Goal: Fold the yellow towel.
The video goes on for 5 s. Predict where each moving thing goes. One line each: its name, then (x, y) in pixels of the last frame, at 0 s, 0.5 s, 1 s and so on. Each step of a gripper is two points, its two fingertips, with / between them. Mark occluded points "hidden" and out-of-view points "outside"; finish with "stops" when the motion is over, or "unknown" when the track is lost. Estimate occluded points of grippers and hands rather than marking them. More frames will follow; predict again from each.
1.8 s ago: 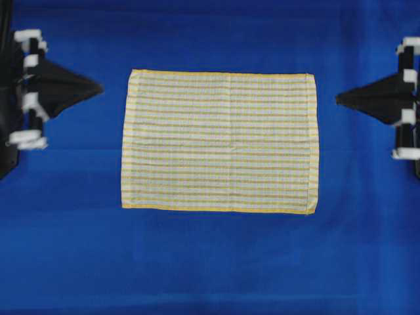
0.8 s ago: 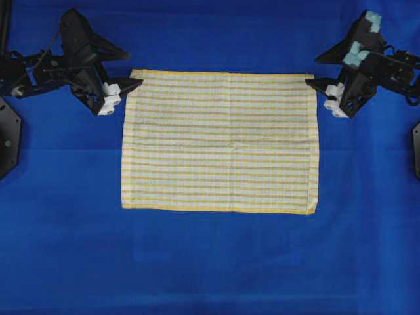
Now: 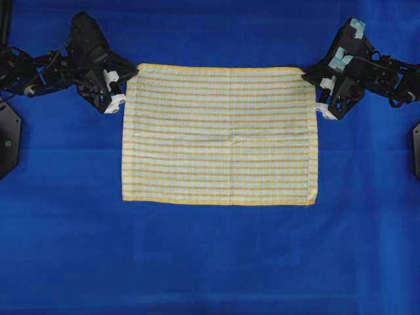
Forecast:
yellow striped towel: (220, 135) (220, 132) (220, 132) (220, 148) (220, 163) stops
robot's left gripper: (133, 69)/(135, 73) (133, 66)/(135, 69) (130, 67)/(132, 71) (135, 119)/(135, 123) (126, 159)/(126, 164) (126, 170)/(126, 174) (130, 170)/(130, 180) (130, 142)/(131, 172) (132, 119)/(138, 147) (132, 117)/(139, 143) (133, 137)/(134, 140)
robot's right gripper: (305, 76)/(308, 71) (304, 65)/(308, 60) (308, 68)/(311, 63) (311, 113)/(314, 108) (313, 156)/(314, 150) (309, 165)/(310, 160) (305, 177)/(307, 166) (301, 178)/(307, 141) (301, 145)/(315, 114) (301, 142)/(313, 115) (305, 132)/(307, 127)

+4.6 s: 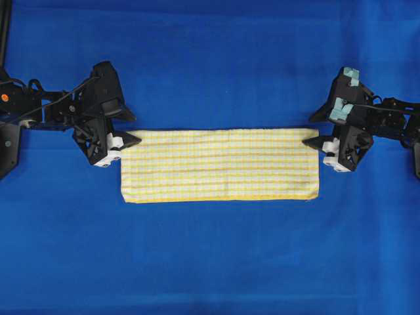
yellow striped towel: (220, 165) (219, 164) (219, 147) (220, 130) (224, 107) (239, 93) (249, 97) (260, 101) (255, 102) (245, 106) (238, 110)
robot's left gripper: (132, 118)/(138, 141) (133, 137)/(133, 140) (133, 121)/(134, 124) (130, 123)/(130, 127) (151, 161)/(151, 165) (216, 182)/(216, 186) (264, 193)/(263, 197) (276, 196)/(276, 200) (263, 194)/(263, 198) (247, 192)/(247, 196) (228, 194)/(227, 198)
robot's right gripper: (302, 141)/(313, 117) (305, 130)/(307, 125) (308, 116)/(310, 111) (304, 100)/(305, 94) (287, 30)/(290, 26) outside outside outside outside outside (228, 4)/outside

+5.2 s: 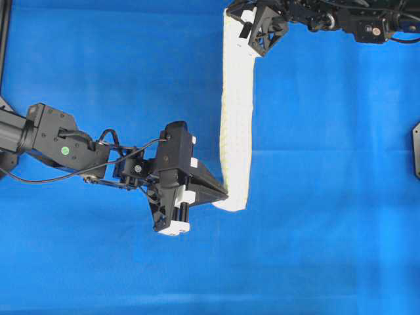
yellow striped towel: (237, 112) (225, 119) (215, 119) (215, 119) (215, 119) (215, 119) (215, 119) (217, 112) (220, 101) (220, 108) (219, 126)
robot's left gripper: (227, 195)/(227, 199) (227, 187)/(224, 221) (209, 127)/(211, 163) (193, 58)/(200, 91) (186, 41)/(198, 74) (182, 8)/(200, 38) (189, 12)/(206, 40) (200, 22)/(202, 25) (202, 8)/(204, 11) (203, 26)/(204, 29) (192, 81)/(193, 84)
robot's right gripper: (228, 6)/(231, 1) (217, 24)/outside (230, 22)/outside (253, 46)/(270, 16) (249, 44)/(267, 16) (245, 36)/(268, 10) (241, 41)/(263, 17) (248, 29)/(252, 25) (248, 11)/(252, 7) (247, 28)/(251, 23) (251, 80)/(254, 75)

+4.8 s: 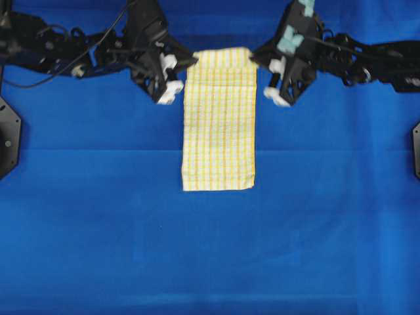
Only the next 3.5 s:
yellow striped towel: (219, 121) (219, 135) (219, 143) stops
robot's left gripper: (195, 56)/(197, 59) (193, 121)/(194, 124) (191, 157)/(191, 160) (189, 159)/(189, 163) (183, 140)/(187, 171) (148, 126)/(147, 162) (82, 109)/(75, 150) (67, 115)/(59, 154)
robot's right gripper: (250, 56)/(253, 51) (249, 107)/(251, 101) (246, 149)/(248, 142) (245, 155)/(246, 149) (241, 172)/(250, 137) (285, 159)/(286, 118) (343, 161)/(338, 118) (369, 156)/(365, 116)

